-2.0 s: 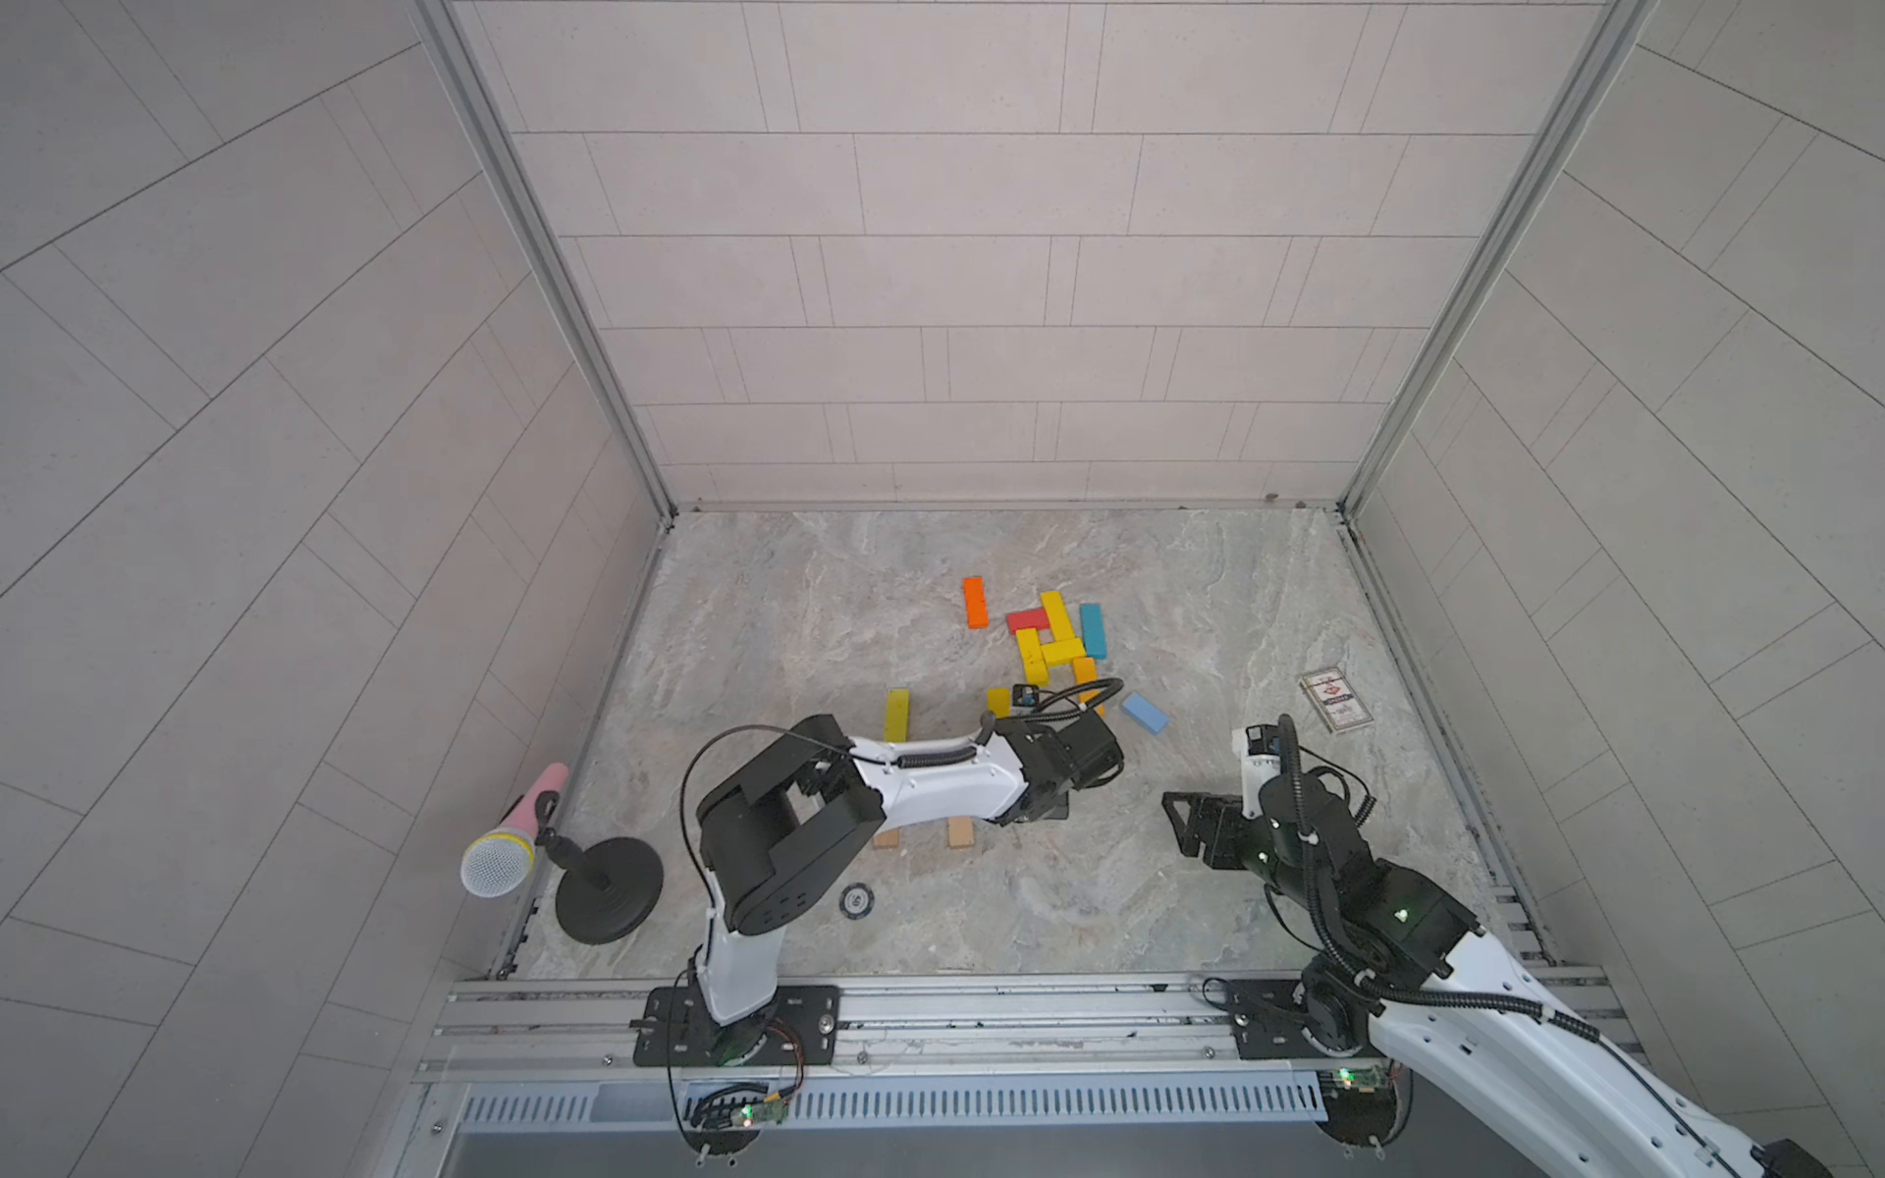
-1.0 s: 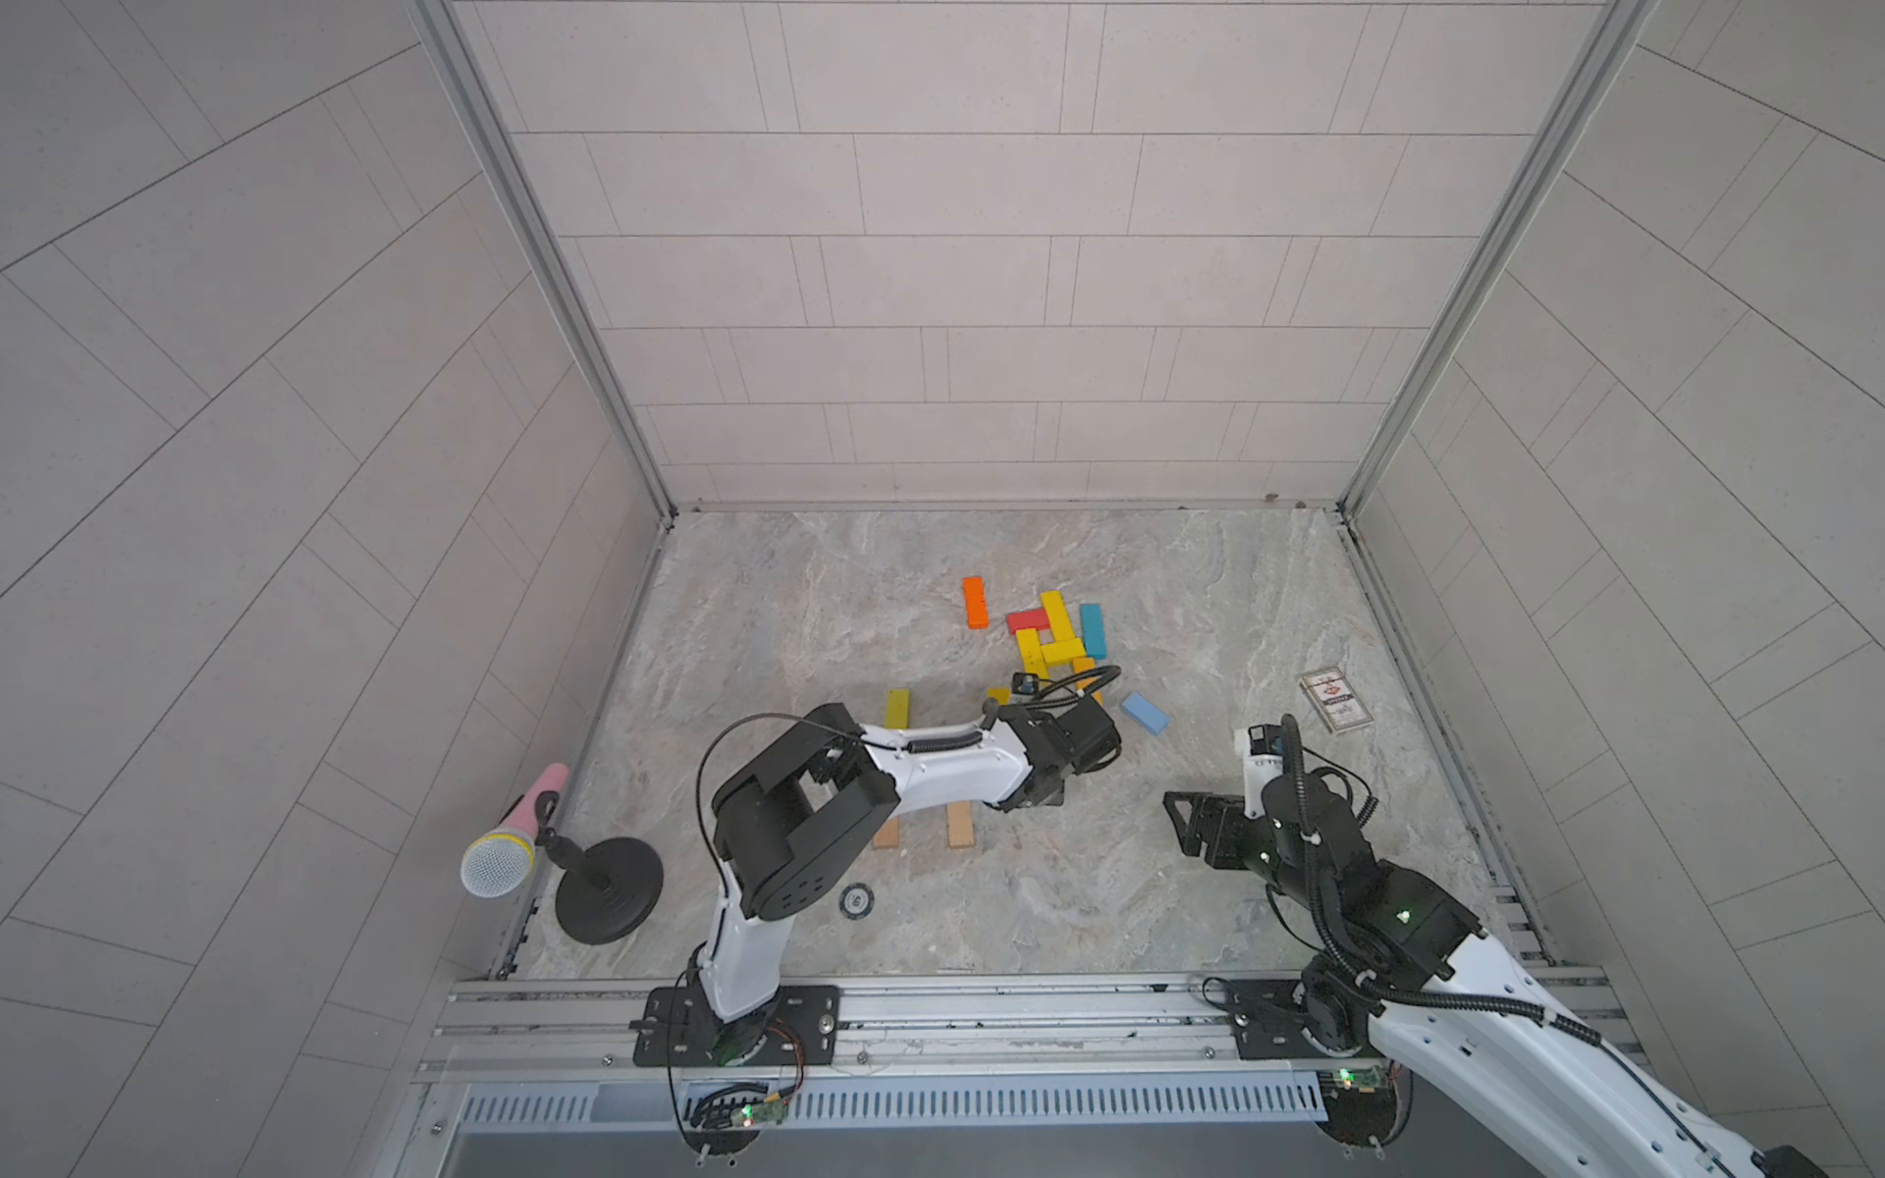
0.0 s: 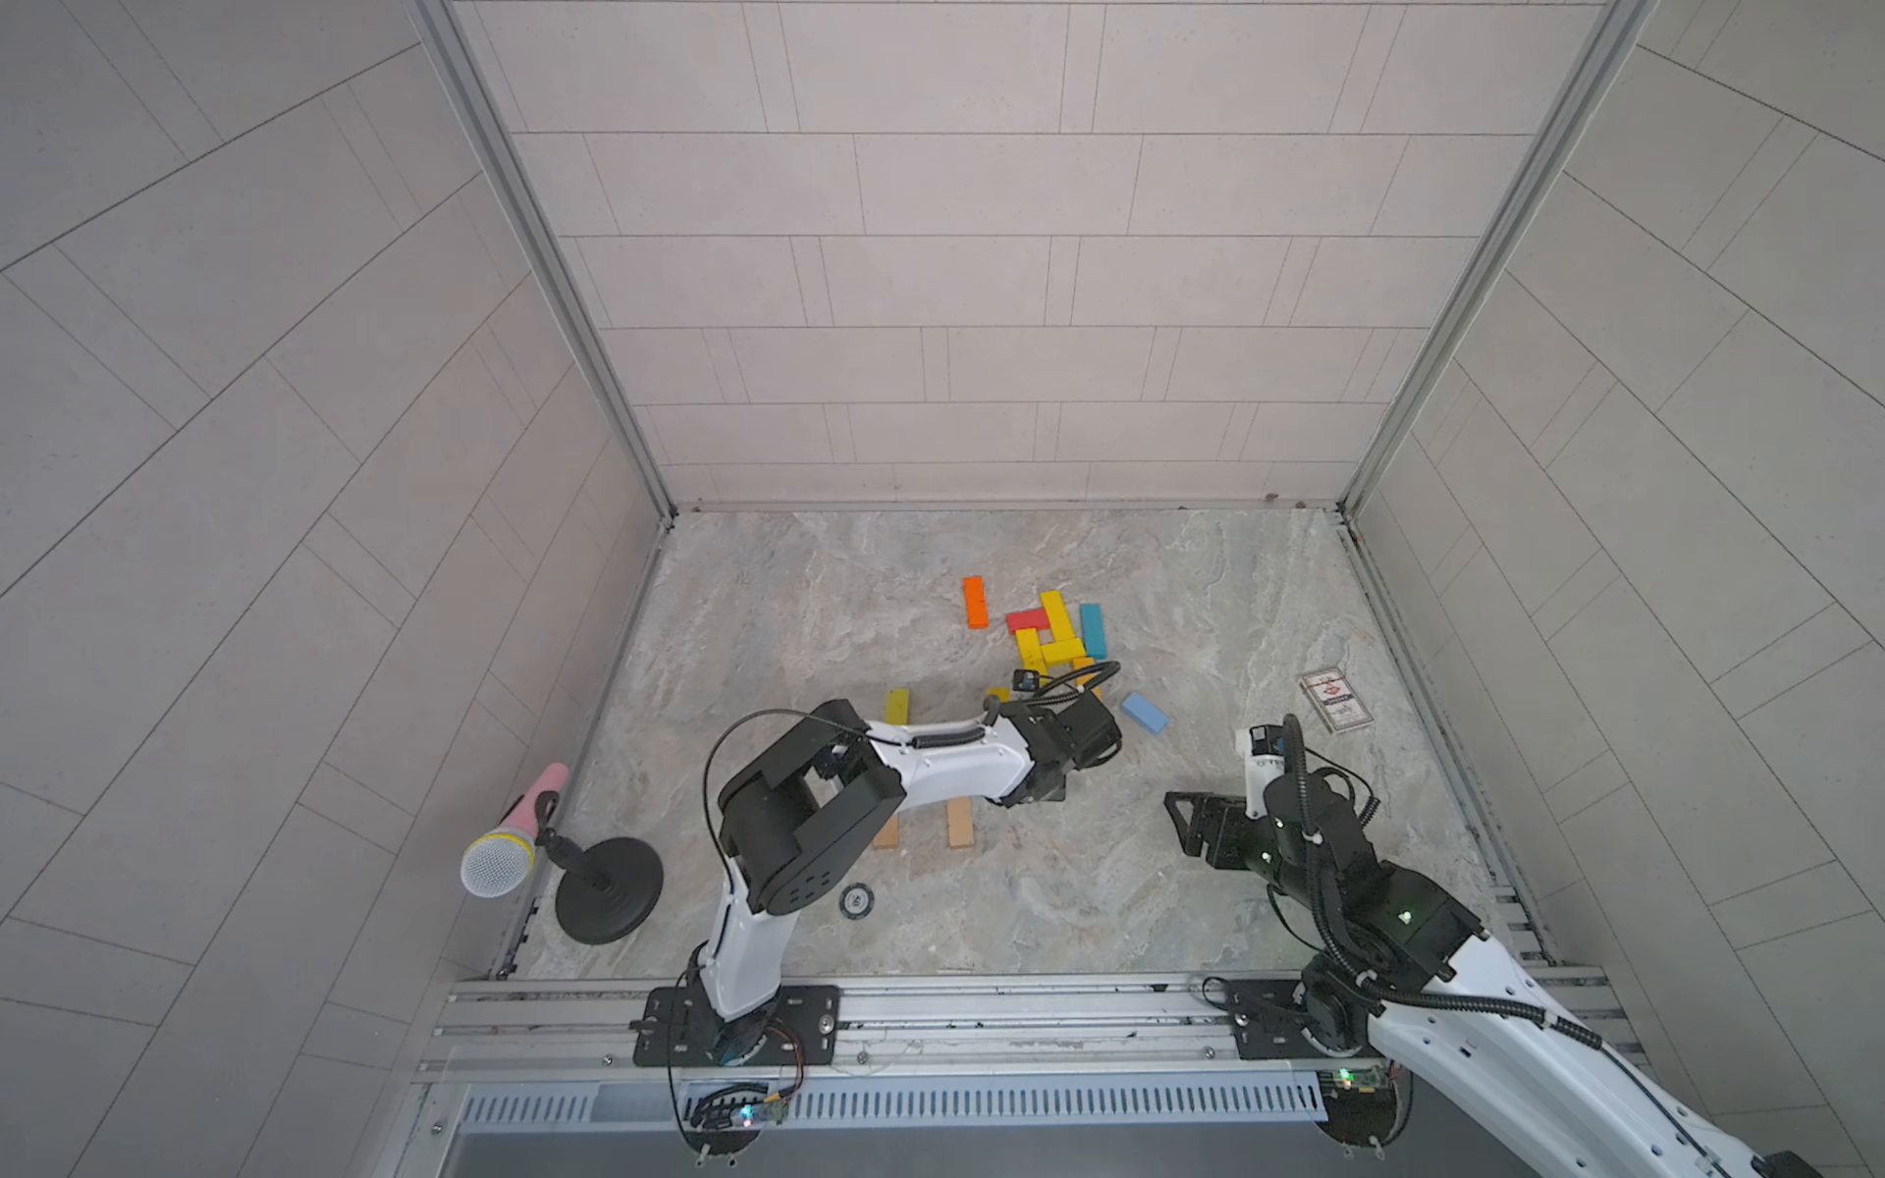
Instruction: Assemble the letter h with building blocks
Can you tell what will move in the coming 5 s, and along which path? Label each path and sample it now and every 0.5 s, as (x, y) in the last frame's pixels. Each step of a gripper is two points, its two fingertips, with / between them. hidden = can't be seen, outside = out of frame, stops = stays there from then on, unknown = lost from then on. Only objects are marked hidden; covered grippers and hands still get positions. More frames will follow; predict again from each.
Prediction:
left gripper: (1028, 795)/(1028, 769) (1025, 789)/(1025, 763) (1025, 786)/(1025, 760) (1025, 786)/(1025, 751) (1078, 724)/(1066, 695) (969, 769)/(972, 701) (883, 810)/(891, 723) (852, 829)/(862, 737) (836, 840)/(848, 742) stops
right gripper: (1184, 854)/(1163, 795) (1184, 854)/(1163, 795) (1187, 854)/(1166, 795) (1184, 854)/(1163, 795) (1184, 857)/(1163, 795) (1155, 851)/(1128, 801) (1076, 748)/(1067, 700) (1089, 708)/(1090, 664) (1121, 712)/(1124, 670) (1129, 725)/(1135, 691) (1118, 773)/(1119, 739)

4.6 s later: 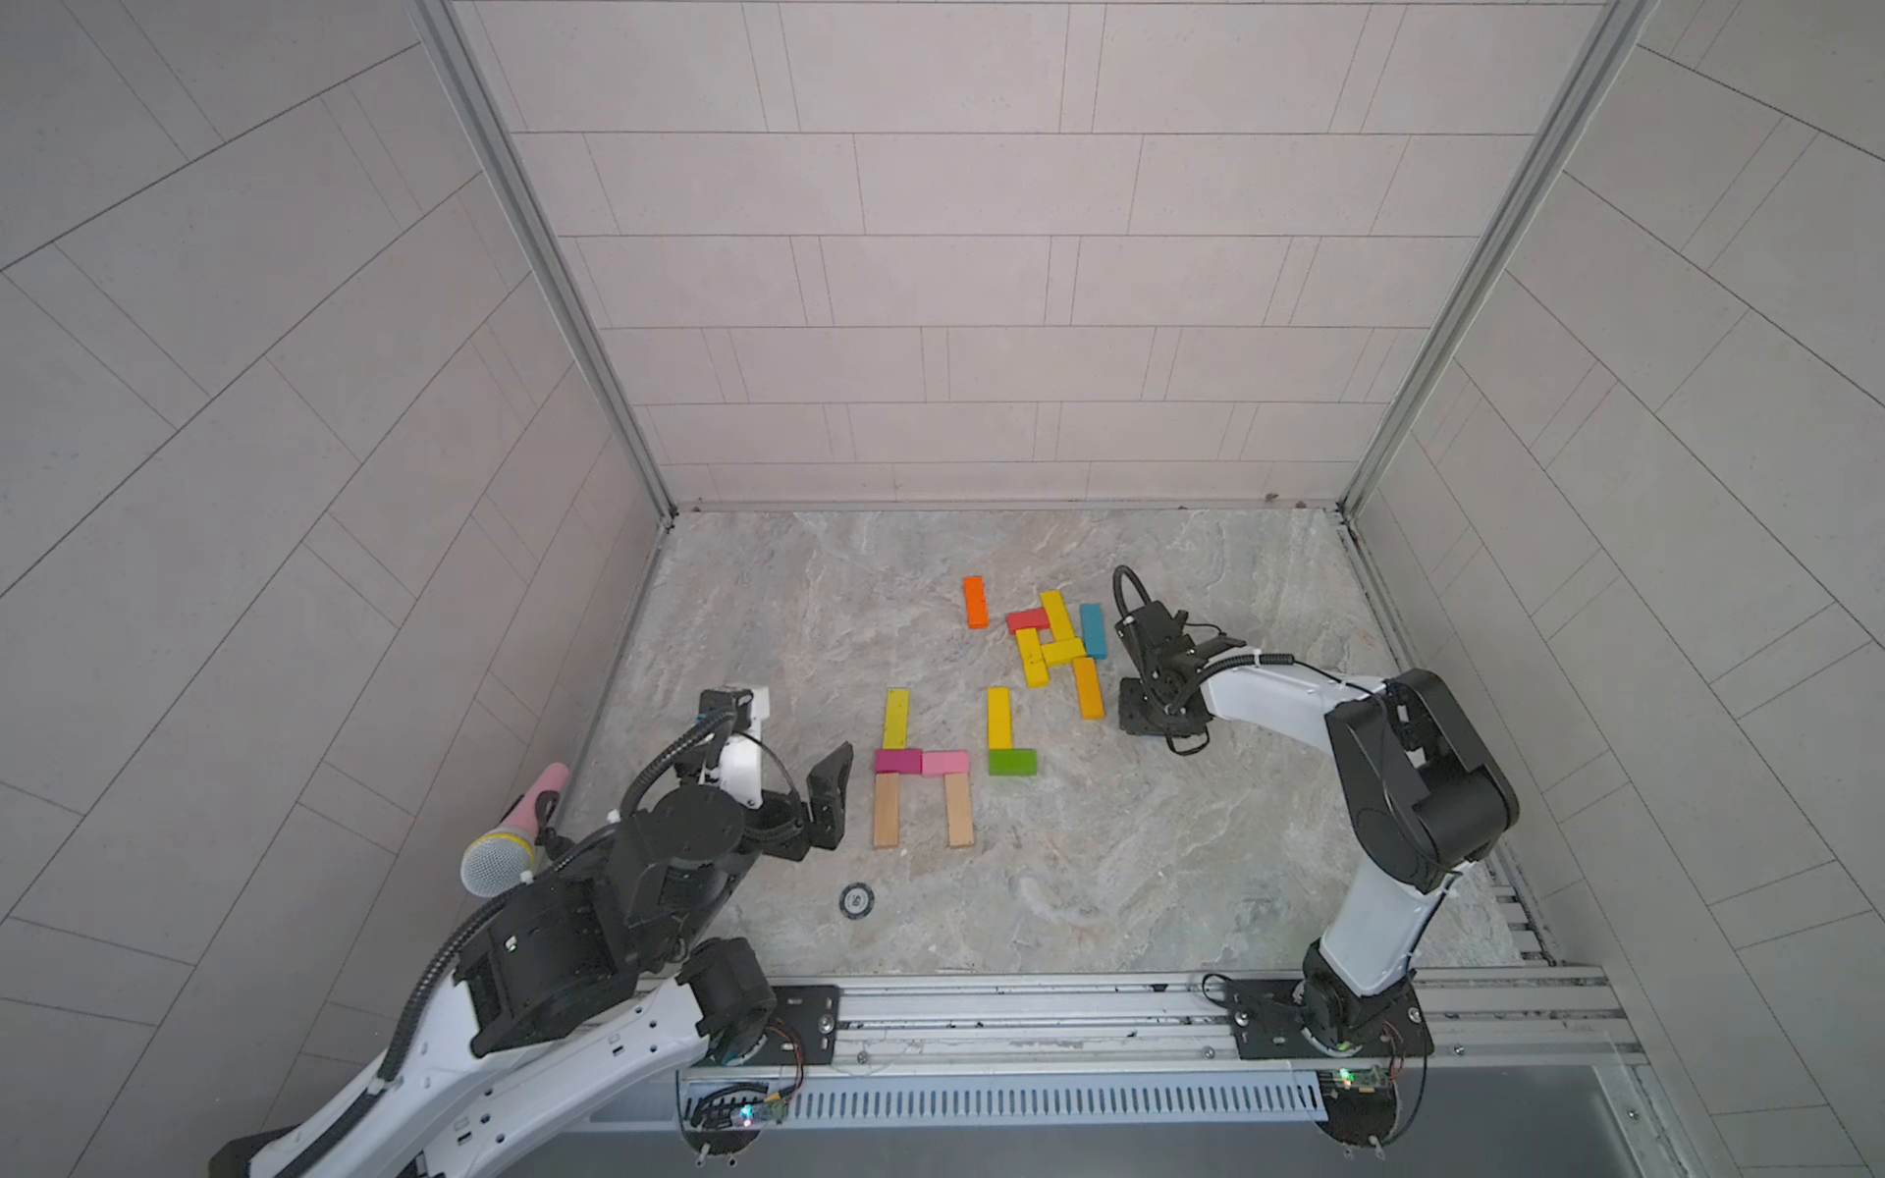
right gripper: (1131, 727)/(1137, 695) (1115, 785)/(1114, 750) (1099, 843)/(1091, 805) (1077, 861)/(1067, 820) (1053, 872)/(1039, 831) (1100, 849)/(1097, 808) (1126, 841)/(1129, 800) (1143, 839)/(1149, 798) (1131, 836)/(1136, 794) (1120, 833)/(1123, 790) (1109, 832)/(1112, 788)

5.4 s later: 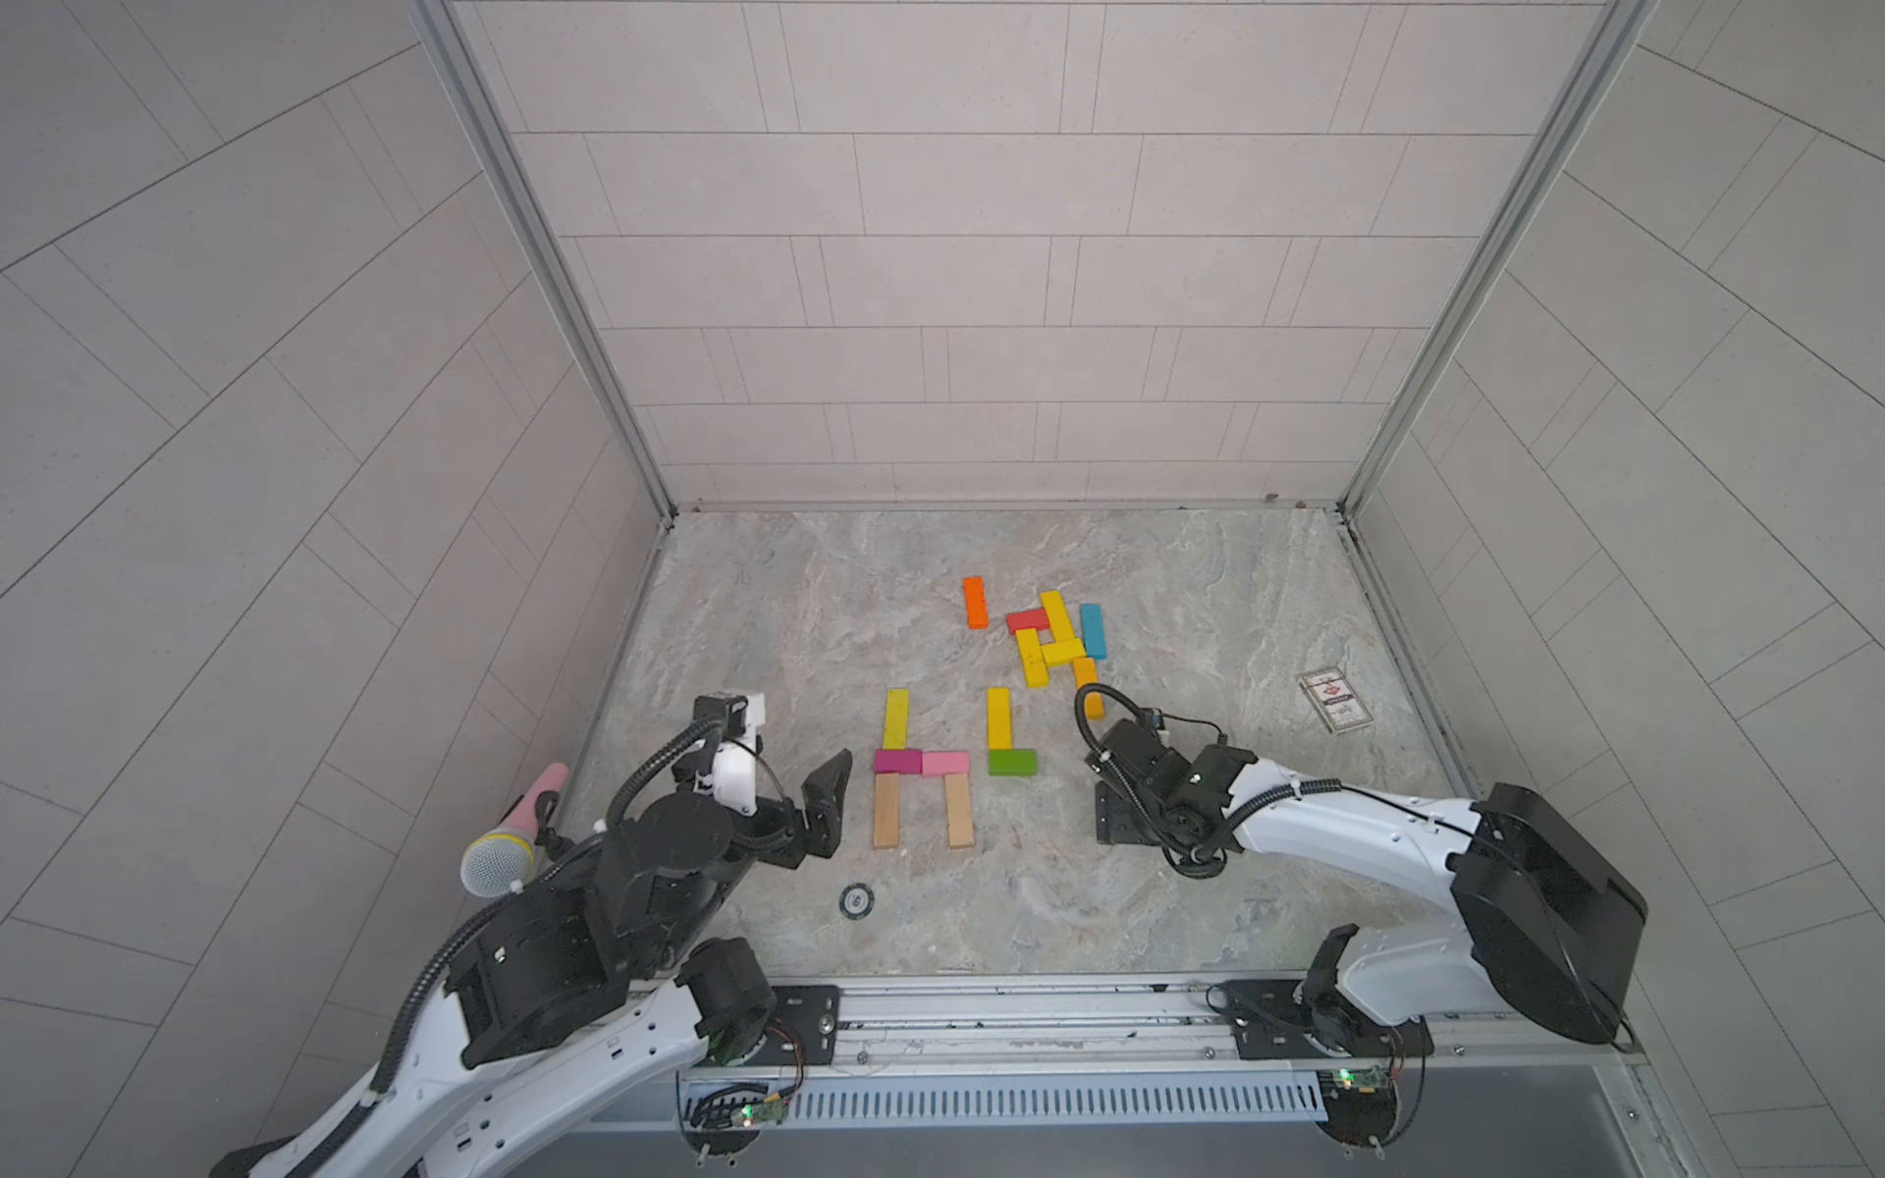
right gripper: (1102, 839)/(1104, 795) (1102, 845)/(1102, 810) (1061, 798)/(1061, 766) (1051, 785)/(1051, 753) (1048, 780)/(1048, 747) (1047, 779)/(1047, 744) (1048, 774)/(1047, 738) (1059, 755)/(1054, 718) (1062, 760)/(1054, 726) stops

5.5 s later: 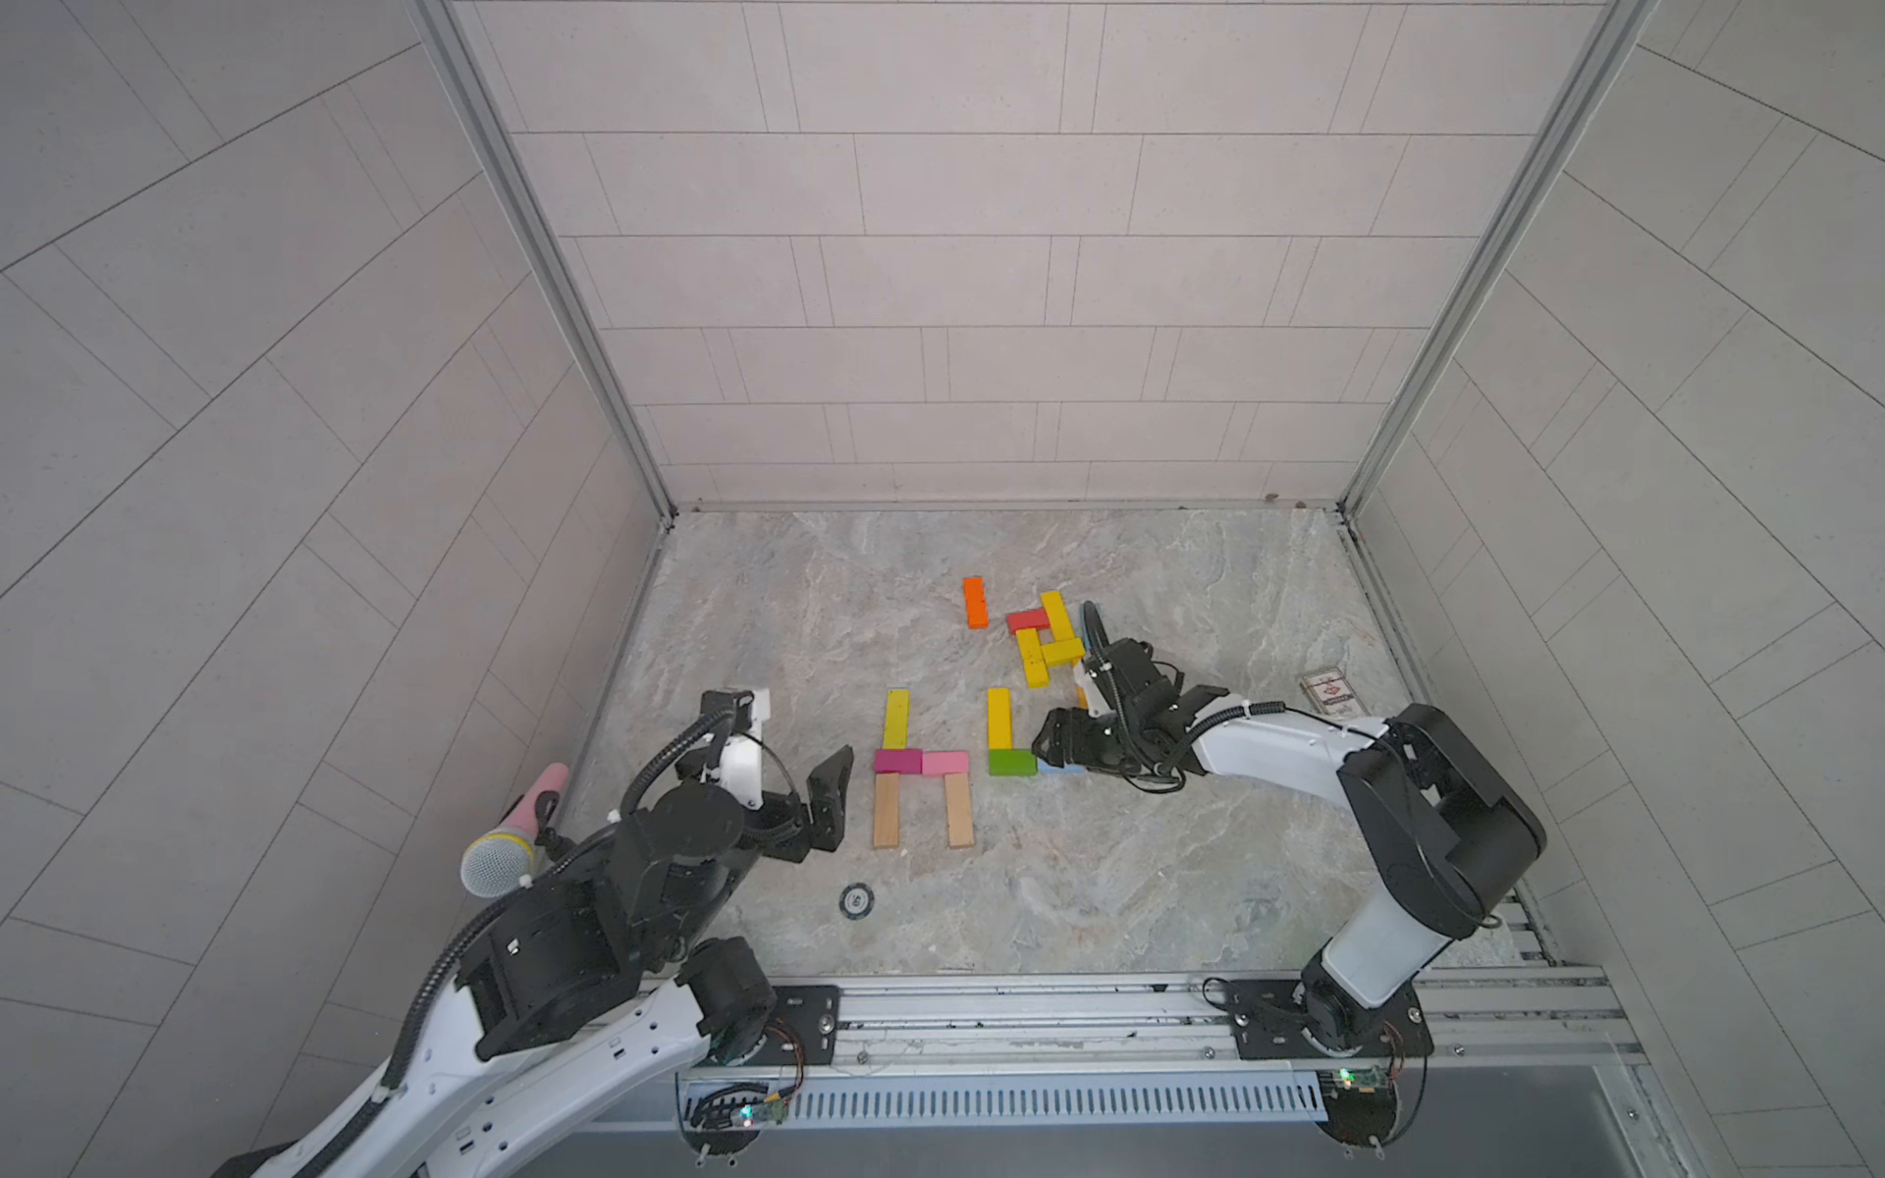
left gripper: (839, 842)/(851, 745) (839, 842)/(851, 745) (840, 842)/(852, 745) (842, 842)/(854, 745) (842, 842)/(854, 745) (839, 845)/(854, 748) (822, 849)/(837, 748) (810, 855)/(825, 748) stops
right gripper: (1043, 763)/(1034, 730) (1046, 753)/(1037, 719) (1059, 710)/(1061, 677) (1067, 701)/(1100, 698) (1073, 699)/(1106, 696) (1081, 698)/(1113, 695) (1041, 845)/(1073, 839) (1006, 911)/(1038, 905) (989, 884)/(1021, 882) (984, 860)/(1016, 857) (981, 851)/(1013, 848)

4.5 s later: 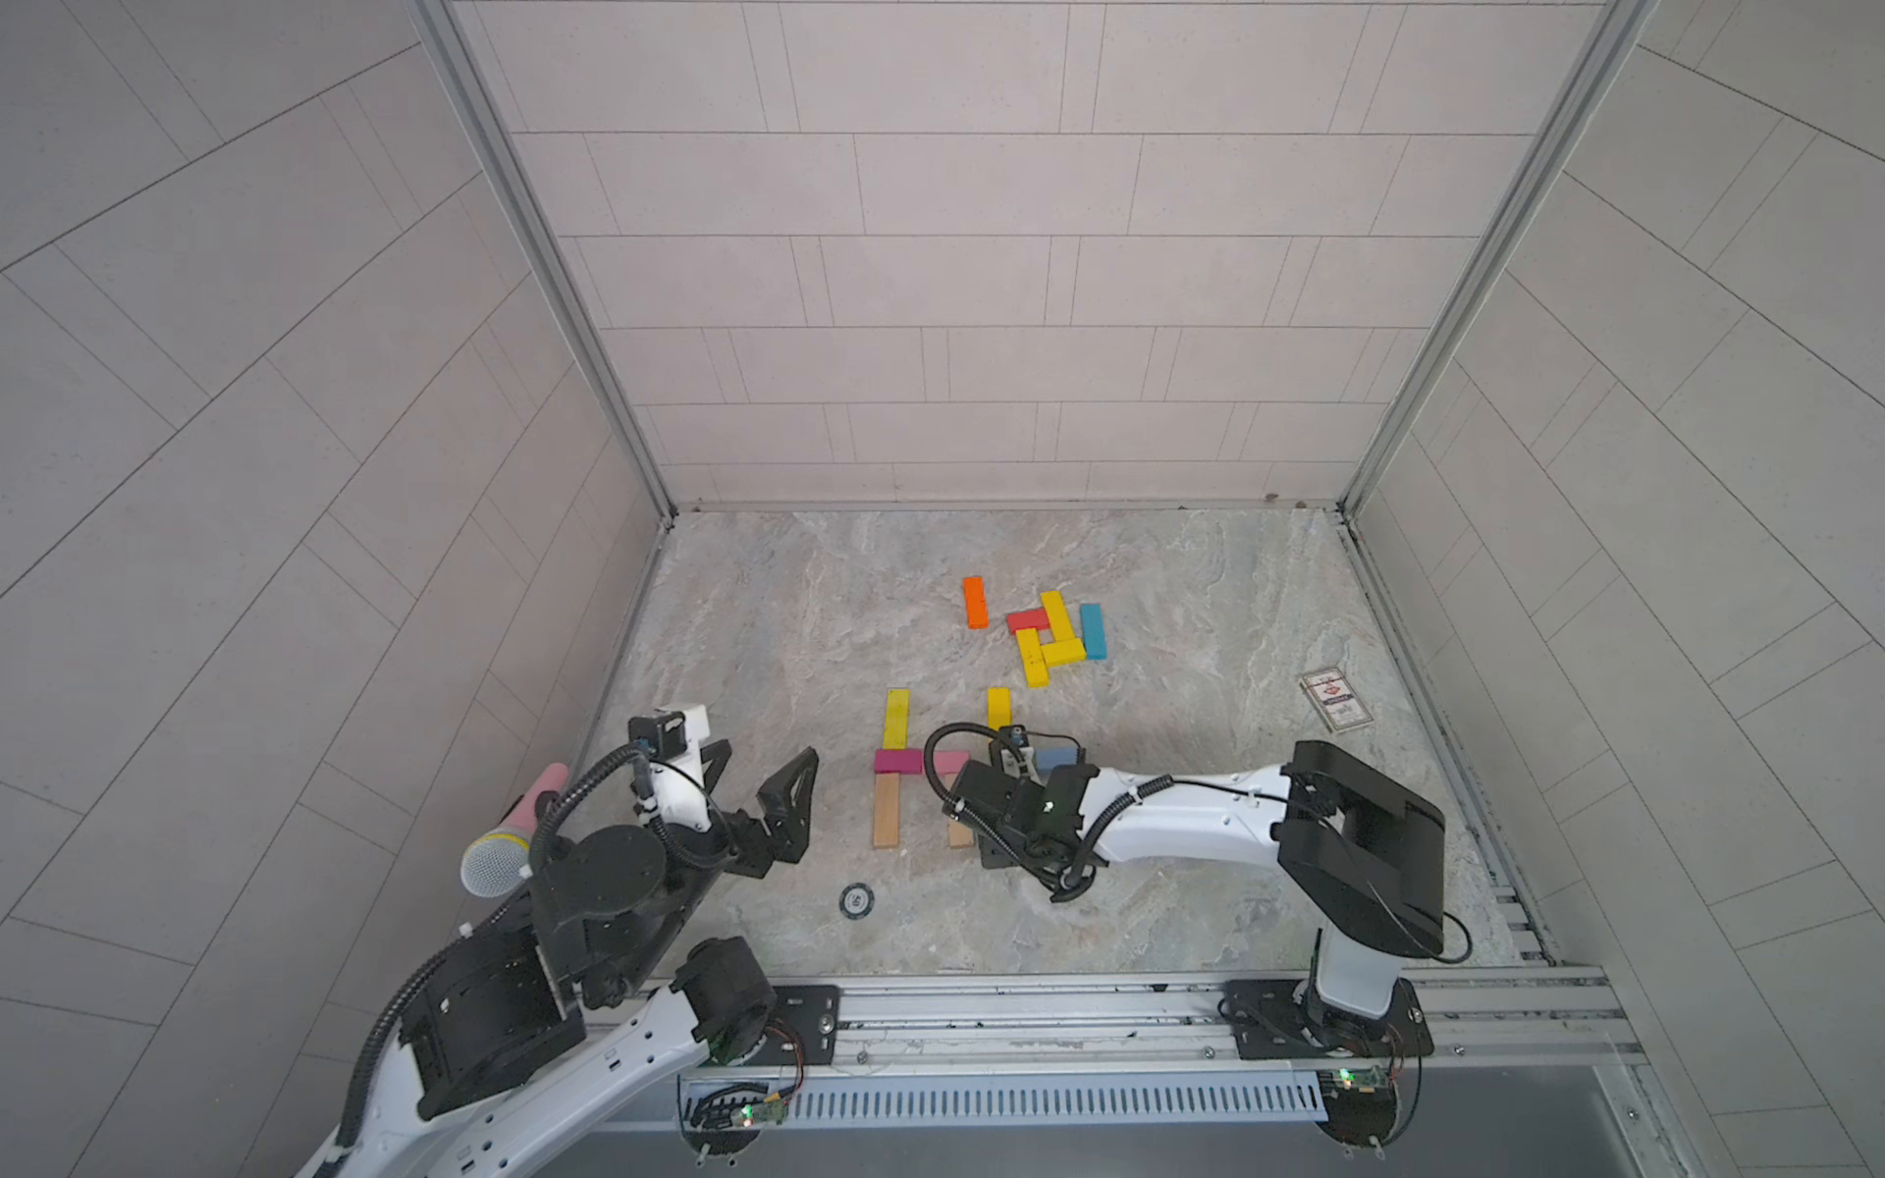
right gripper: (984, 860)/(1016, 857) (981, 851)/(1013, 848) (981, 845)/(1013, 842) (978, 845)/(1014, 842) (979, 860)/(1006, 849) (989, 896)/(982, 865) (975, 919)/(952, 882) (960, 919)/(937, 885) (953, 907)/(933, 876) stops

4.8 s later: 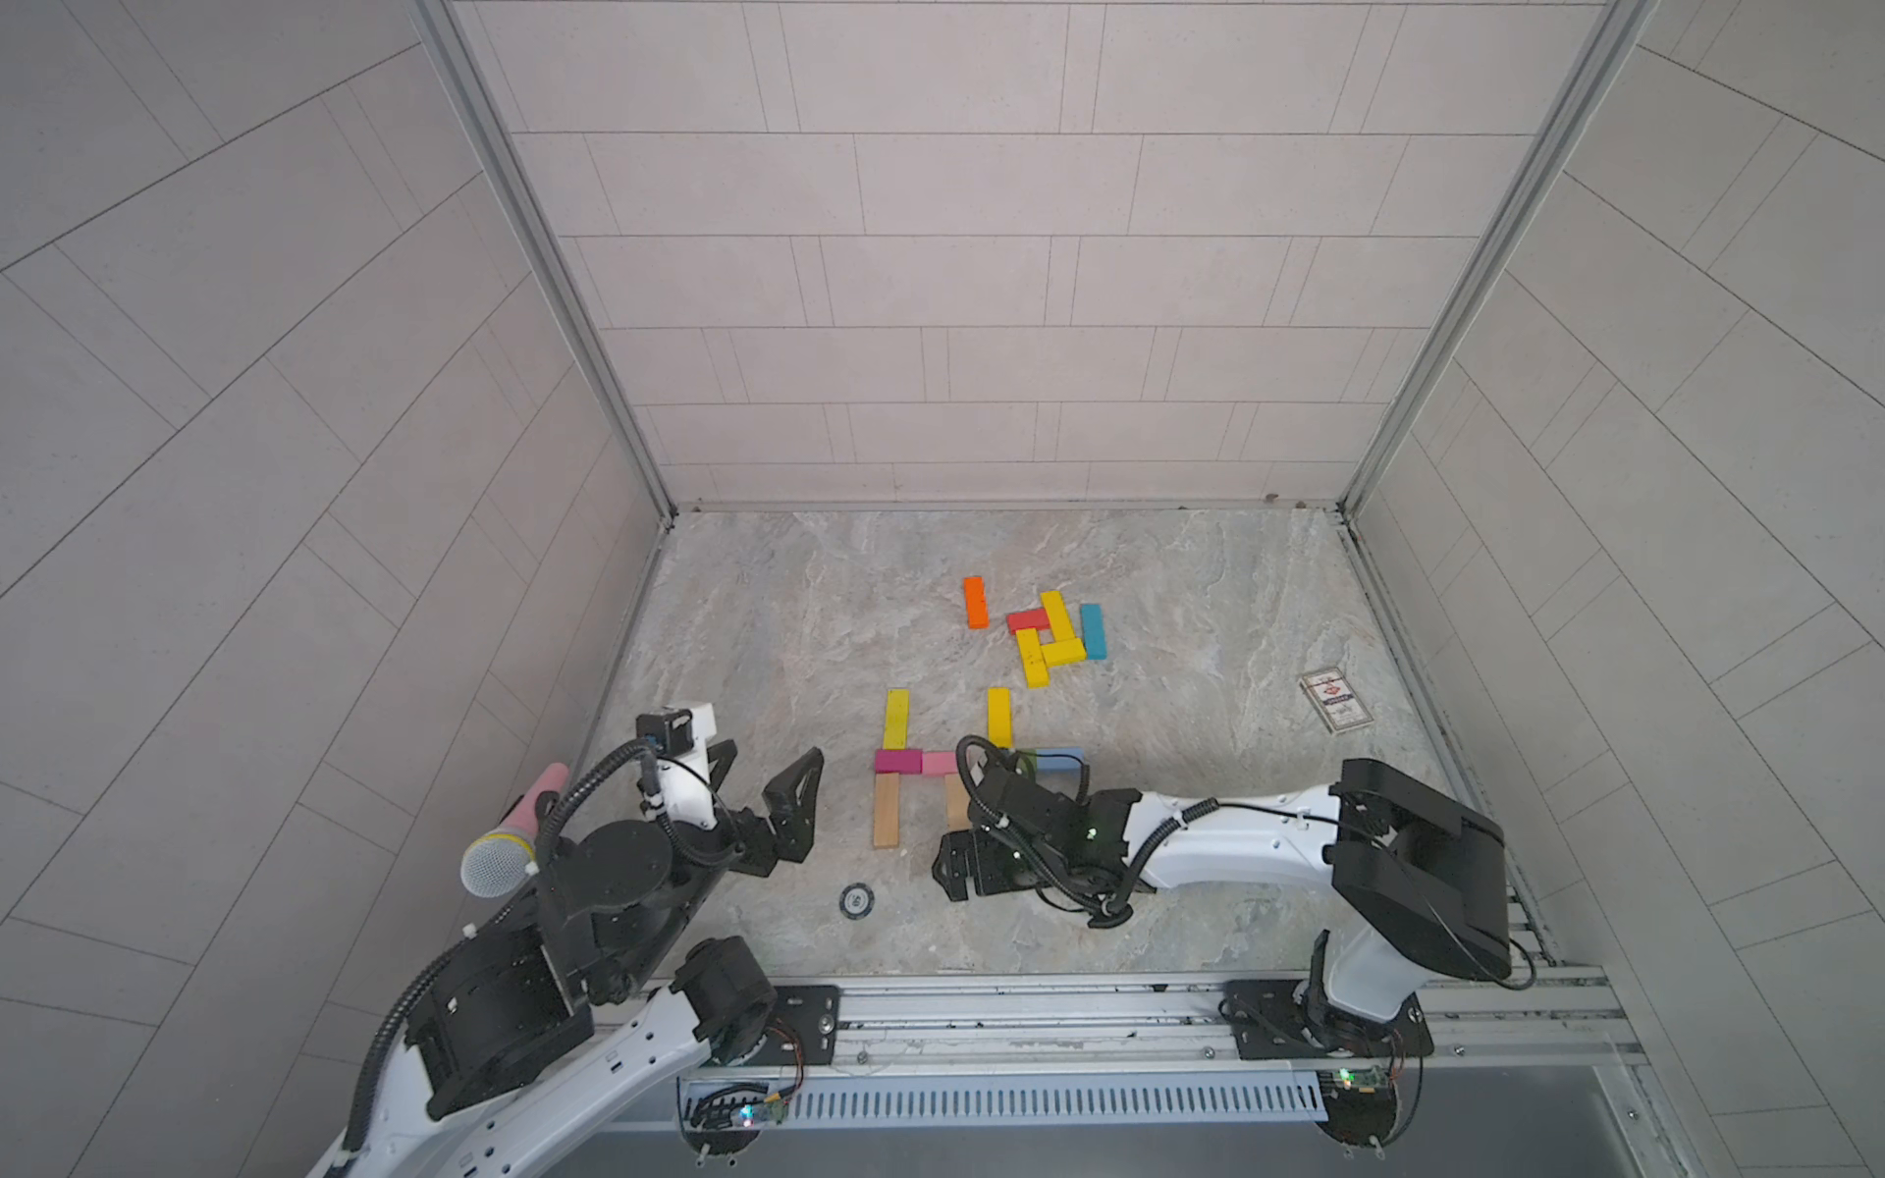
long yellow block: (1031, 657) (1031, 657) (1031, 657) (1031, 657) (1031, 657) (1031, 657) (1032, 657) (1036, 649) (1070, 704) (1096, 804) (1090, 838)
right gripper: (954, 898)/(934, 866) (951, 895)/(931, 863) (1017, 769)/(1004, 735) (1023, 696)/(1037, 678) (1008, 666)/(1045, 660) (1009, 658)/(1047, 652) (1010, 660)/(1045, 654) (1013, 652)/(1045, 646) (1048, 706)/(1082, 701) (1073, 808)/(1110, 802) (1066, 842)/(1105, 836)

